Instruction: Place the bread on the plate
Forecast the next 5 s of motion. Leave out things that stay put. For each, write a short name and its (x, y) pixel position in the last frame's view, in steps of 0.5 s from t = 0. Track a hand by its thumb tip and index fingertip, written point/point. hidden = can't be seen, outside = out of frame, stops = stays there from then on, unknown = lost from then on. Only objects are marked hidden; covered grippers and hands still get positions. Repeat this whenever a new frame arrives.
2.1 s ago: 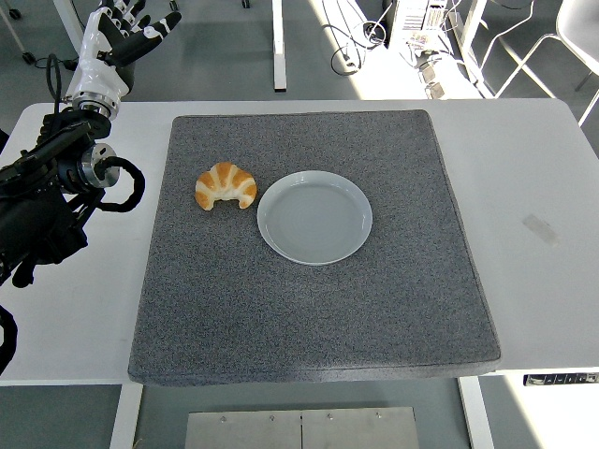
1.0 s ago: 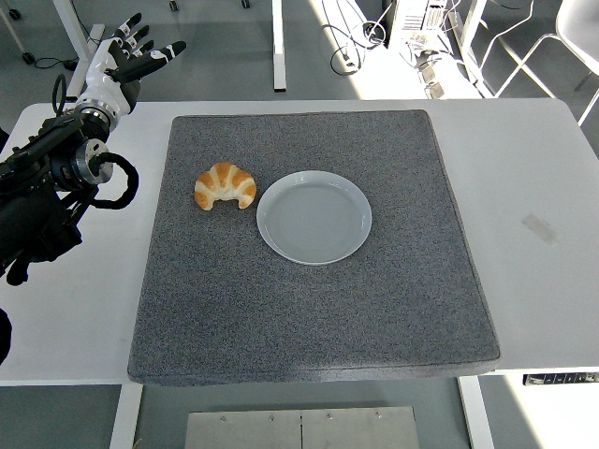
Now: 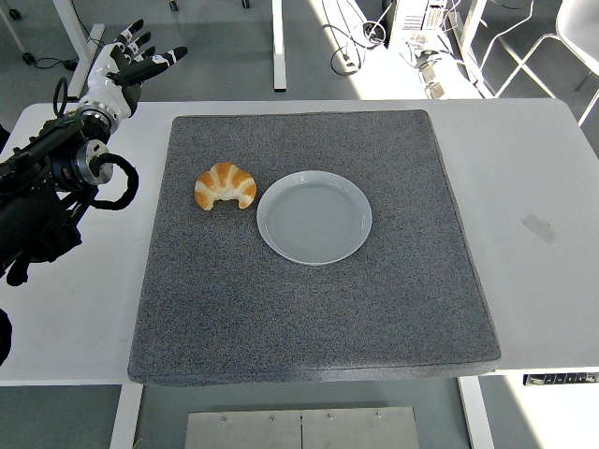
black and white robot hand: (186, 50)/(142, 22) (187, 52)/(143, 24) (187, 53)/(143, 24) (187, 53)/(143, 24) (210, 81)/(171, 42) (241, 111)/(219, 51) (226, 158)/(230, 85) (210, 180)/(226, 112) (214, 197)/(233, 133) (222, 203)/(243, 146) (224, 204)/(243, 159)

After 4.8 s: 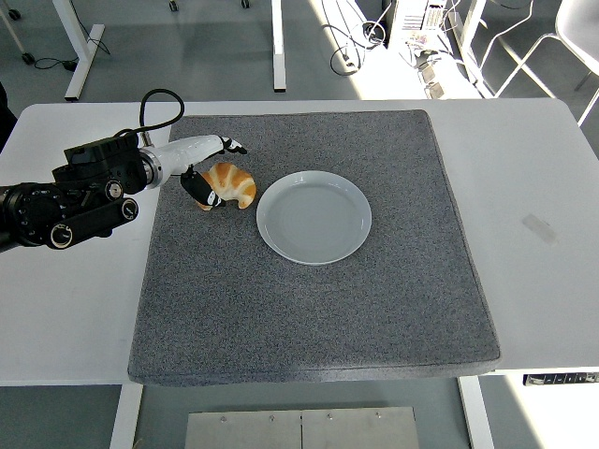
croissant: (226, 185) (226, 186) (225, 162) (234, 122) (276, 131) (316, 172) (313, 202) (314, 207) stops
black and white robot hand: (225, 204)/(245, 152) (223, 204)/(241, 168) (223, 177)/(238, 145) (232, 135)/(247, 103) (273, 144)/(292, 112) (312, 185)/(334, 155) (309, 214)/(331, 186) (307, 224)/(336, 172) (315, 170)/(331, 98) (289, 89)/(266, 24) (236, 65)/(195, 13)

